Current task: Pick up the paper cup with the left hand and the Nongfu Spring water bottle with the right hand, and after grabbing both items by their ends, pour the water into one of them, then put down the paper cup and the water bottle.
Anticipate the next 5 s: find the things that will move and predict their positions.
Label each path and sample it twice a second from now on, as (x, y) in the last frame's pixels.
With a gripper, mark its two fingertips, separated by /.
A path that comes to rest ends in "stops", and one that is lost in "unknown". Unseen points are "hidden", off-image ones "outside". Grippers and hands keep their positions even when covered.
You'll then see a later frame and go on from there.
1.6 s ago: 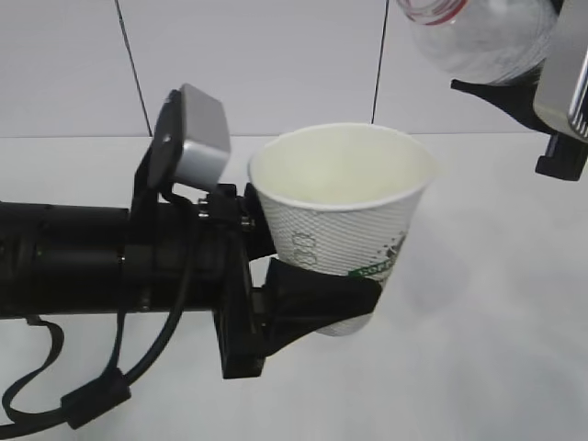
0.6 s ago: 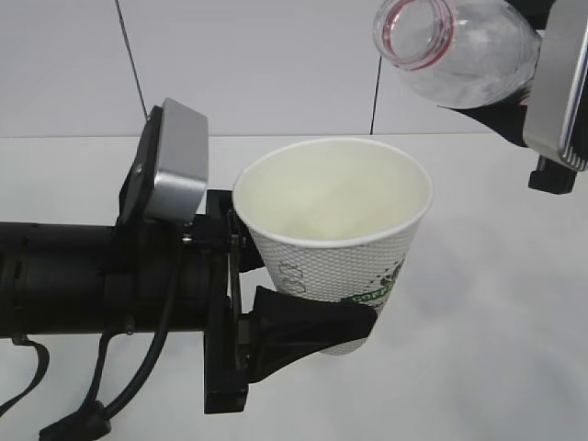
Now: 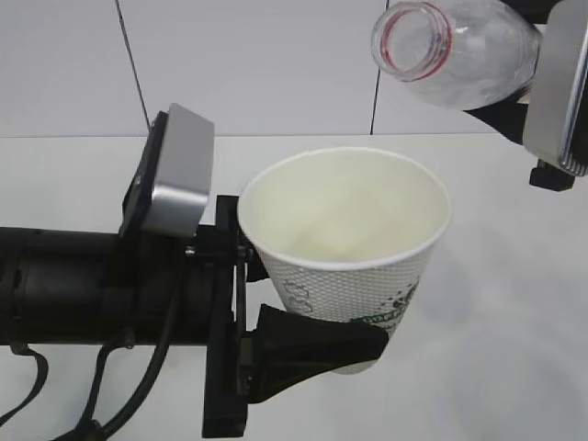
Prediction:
white paper cup: (345, 249) (349, 254) (353, 258) (354, 263) (356, 268) (355, 263) (355, 262) (354, 260) (351, 251) stops
clear plastic water bottle: (466, 51) (465, 52) (465, 53) (465, 59) (467, 66) (468, 73) (469, 78) (469, 77) (470, 55) (470, 46) (470, 46)
robot's left gripper: (357, 265)/(379, 334) (360, 274)/(381, 344) (360, 274)/(381, 344) (361, 279)/(380, 350) (365, 285)/(383, 359) (368, 279)/(387, 353) (369, 279)/(387, 353) (365, 275)/(385, 346) (364, 270)/(385, 339) (364, 265)/(386, 332) (363, 265)/(385, 332)
robot's right gripper: (449, 92)/(461, 25) (447, 89)/(459, 22) (447, 89)/(458, 22) (447, 89)/(457, 22) (450, 89)/(457, 22) (451, 89)/(456, 23) (452, 88)/(456, 23) (452, 86)/(456, 21) (452, 58)/outside stops

